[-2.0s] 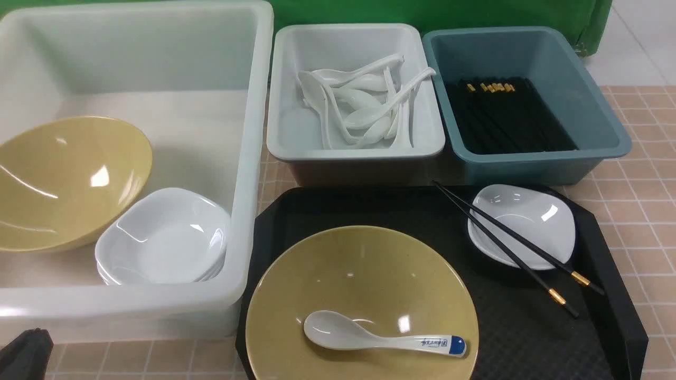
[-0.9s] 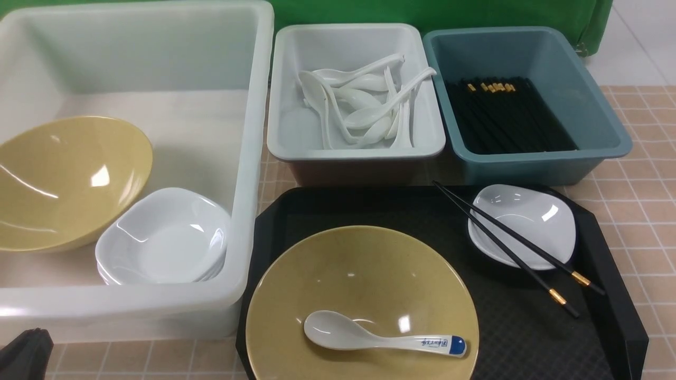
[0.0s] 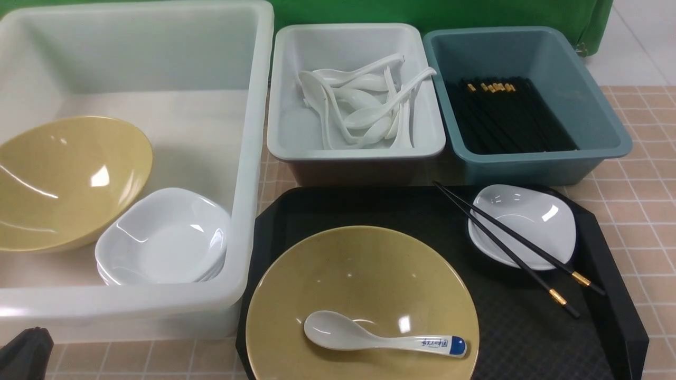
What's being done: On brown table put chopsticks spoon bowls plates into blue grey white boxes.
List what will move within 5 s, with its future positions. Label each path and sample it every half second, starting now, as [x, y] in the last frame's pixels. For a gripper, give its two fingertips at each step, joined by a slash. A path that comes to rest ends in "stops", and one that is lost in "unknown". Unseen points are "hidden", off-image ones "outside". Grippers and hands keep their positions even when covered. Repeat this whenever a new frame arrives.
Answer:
black chopstick with gold band: [508, 250] [508, 250] [508, 250] [508, 250] [509, 251] [511, 252] [511, 252] [513, 251] [518, 251] [525, 230] [524, 128]
black chopstick with gold band: [520, 237] [520, 237] [520, 237] [520, 237] [520, 238] [523, 240] [523, 240] [524, 240] [526, 245] [529, 228] [529, 126]
robot's left gripper: [43, 340]/[44, 340] [70, 309]/[70, 308] [25, 257]/[26, 257] [80, 238]/[81, 239] [274, 249]/[275, 250] [303, 229]/[304, 230] [304, 243]/[305, 244] [302, 243]/[303, 244] [300, 246]/[301, 247] [299, 245]/[300, 246] [356, 136]/[357, 137]
robot's right gripper: outside outside outside outside [550, 216]/[557, 209] [487, 231]/[515, 207] [484, 244]/[510, 221] [493, 237]/[506, 225] [488, 247]/[511, 227] [507, 251]/[515, 244] [505, 83]/[516, 77]

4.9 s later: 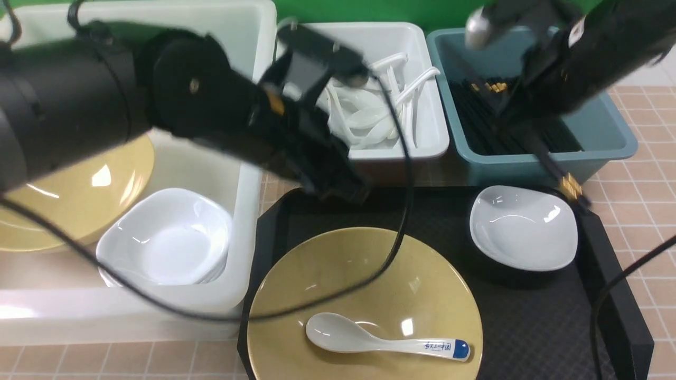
black chopstick with gold band: [523, 136] [529, 95] [527, 101] [524, 119] hidden [523, 122] stops
black chopstick with gold band: [528, 134] [534, 94] [533, 100] [530, 118] hidden [529, 121] stops
white spoon with blue tip: [381, 338] [381, 338] [381, 338] [381, 338] [381, 338] [382, 336] [369, 260] [346, 136] [334, 84] [336, 118] hidden
robot's left gripper: [345, 174]/[346, 174] [357, 36]/[358, 37] [295, 95]/[296, 96] [194, 245]/[195, 246] [248, 253]/[249, 254] [250, 253]/[251, 254] [252, 223]/[253, 224] [233, 88]/[234, 88] [261, 125]/[262, 125] [345, 174]/[352, 180] [334, 228]/[362, 255]
robot's right gripper: [499, 127]/[509, 120] [522, 49]/[534, 47] [514, 95]/[544, 83] [415, 242]/[425, 207] [390, 343]/[393, 304] [397, 378]/[399, 340] [399, 281]/[401, 268] [363, 35]/[373, 27] [352, 66]/[384, 47] [448, 62]/[461, 47] [509, 130]/[513, 124]

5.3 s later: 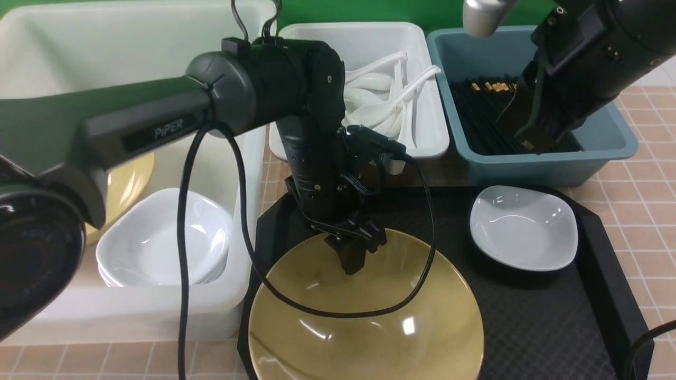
large yellow bowl: [367, 323] [387, 255] [142, 120] [49, 90] [57, 131] [66, 172] stops
small white dish: [524, 228] [524, 228] [524, 228] [524, 228] [524, 228] [524, 228] [523, 228] [522, 228] [527, 234] [444, 179] [329, 145]
robot's left gripper: [341, 255]/[355, 266] [333, 188]/[334, 189] [34, 70]/[36, 69] outside outside [75, 58]/[116, 50] [402, 177]/[434, 192] [470, 216]/[504, 226] [480, 239]/[498, 245] [437, 188]/[438, 189] [217, 113]/[219, 114]
robot's right gripper: [504, 130]/[509, 124] [437, 97]/[440, 88] [327, 48]/[330, 37] [327, 51]/[330, 40] [344, 72]/[346, 62] [488, 43]/[494, 37] [599, 198]/[607, 192] outside [662, 229]/[671, 221] [644, 223]/[653, 215] [445, 184]/[450, 173]

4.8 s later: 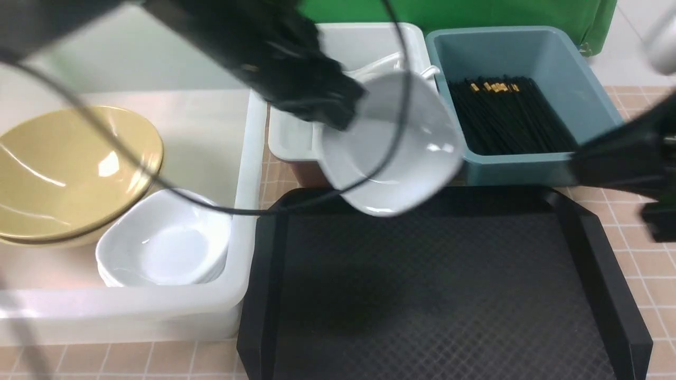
small white dish: [391, 144] [266, 169] [161, 210] [161, 220] [161, 230] stops
robot's left gripper: [344, 117]/[345, 118] [96, 158]/[98, 158] [116, 201]/[119, 201] [88, 190]/[130, 195] [25, 216]/[40, 218] [4, 279]/[4, 279] [18, 306]/[18, 306] stops
robot's right gripper: [572, 174]/[579, 165] [337, 169]/[341, 158] [339, 163]/[342, 151] [346, 167]/[349, 155] [413, 150]/[419, 138] [496, 156]/[505, 140] [568, 135]/[580, 116] [568, 134]/[581, 114] [620, 171]/[624, 168] outside outside

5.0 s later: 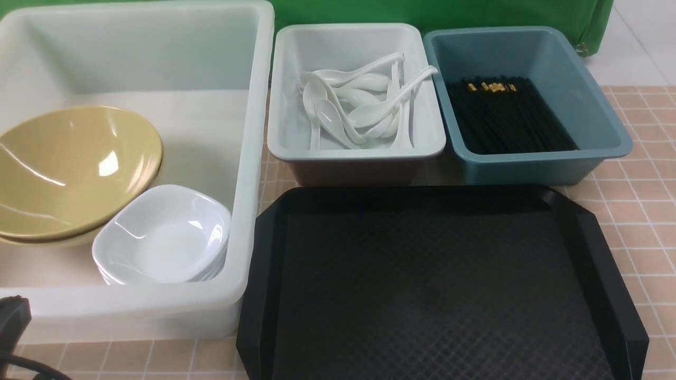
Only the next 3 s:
robot's left gripper: [20, 310]/[20, 310] [20, 310]/[20, 310] [31, 315]/[31, 315] [39, 316]/[39, 316] [58, 342]/[58, 342] stops

